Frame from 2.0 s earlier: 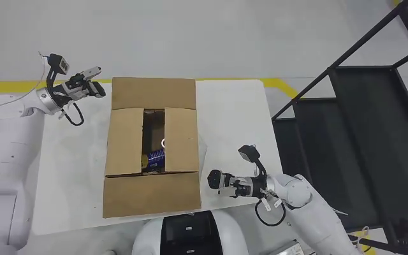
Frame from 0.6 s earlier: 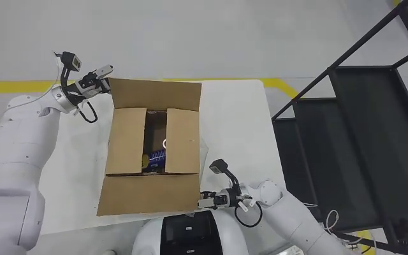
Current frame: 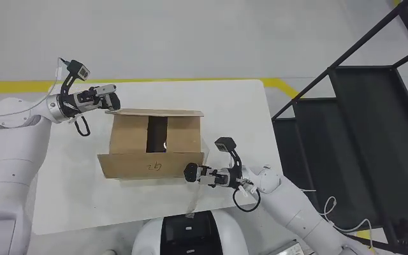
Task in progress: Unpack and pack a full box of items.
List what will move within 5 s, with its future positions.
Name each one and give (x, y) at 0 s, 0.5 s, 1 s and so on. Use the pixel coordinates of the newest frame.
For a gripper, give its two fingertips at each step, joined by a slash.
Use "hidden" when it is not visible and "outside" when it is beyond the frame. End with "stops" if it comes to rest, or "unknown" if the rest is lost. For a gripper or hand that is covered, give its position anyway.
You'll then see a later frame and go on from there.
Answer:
clear packing tape strip: (200, 175) (200, 175) (200, 175) (200, 175) (199, 177) (200, 173) (204, 162) (205, 157) (205, 145) (209, 135) (210, 128)
robot's left gripper: (123, 100)/(113, 87) (127, 128)/(121, 116) (126, 139)/(124, 128) stops
robot's right gripper: (201, 181)/(184, 171) (187, 168)/(189, 156) (186, 172)/(193, 156) (195, 174)/(202, 157) (189, 174)/(202, 159) (188, 165)/(206, 155) (202, 145)/(224, 134) (193, 167)/(206, 158) (186, 153)/(198, 145) (201, 141)/(205, 131) (195, 146)/(202, 127)

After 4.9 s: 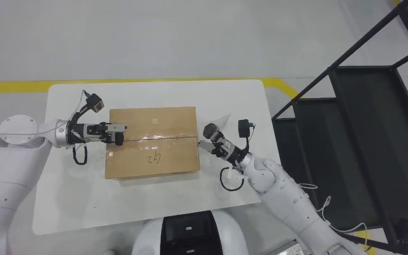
brown cardboard box: (152, 142) (152, 142) (149, 143) (143, 141) (143, 141) (143, 141) (142, 142) (140, 143) stops
clear packing tape strip: (214, 127) (194, 132) (188, 133) (183, 126) (177, 128) (171, 131) (165, 134) (160, 135) (155, 135) (149, 136) (142, 138)
robot's left gripper: (126, 138)/(125, 127) (123, 138)/(120, 129) (120, 138)/(113, 128) (117, 136)/(109, 127) (116, 136)/(107, 126) (112, 136)/(103, 126) (111, 135)/(101, 125) (111, 135)/(101, 126) (105, 129)/(88, 118) (79, 115)/(39, 104) (72, 117)/(29, 106)
robot's right gripper: (199, 143)/(206, 126) (174, 151)/(186, 131) (164, 151)/(178, 131) (160, 145)/(176, 120) (161, 134)/(173, 120) (149, 133)/(149, 133) (141, 139)/(141, 139) (139, 140)/(139, 140) (122, 151)/(140, 128) (109, 159)/(130, 130) (96, 166)/(118, 137)

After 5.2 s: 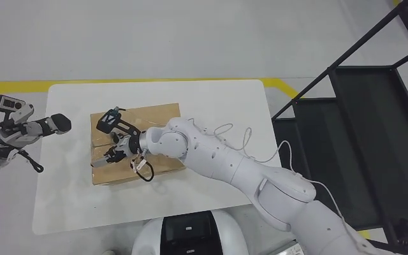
robot's left gripper: (71, 118)/(27, 107) (68, 119)/(24, 108) (63, 117)/(15, 104) (87, 121)/(51, 106) (129, 137)/(115, 121) (152, 133)/(153, 121) (146, 132)/(148, 119) (113, 138)/(115, 127) (76, 133)/(67, 115) (71, 111)/(39, 94) (71, 110)/(39, 94)
robot's right gripper: (91, 167)/(114, 138) (80, 168)/(103, 139) (77, 166)/(98, 140) (124, 155)/(139, 137) (199, 159)/(202, 145) (211, 161)/(209, 148) (212, 159)/(208, 147) (209, 159)/(207, 146) (214, 154)/(211, 141) (233, 149)/(228, 132) (233, 149)/(228, 132)

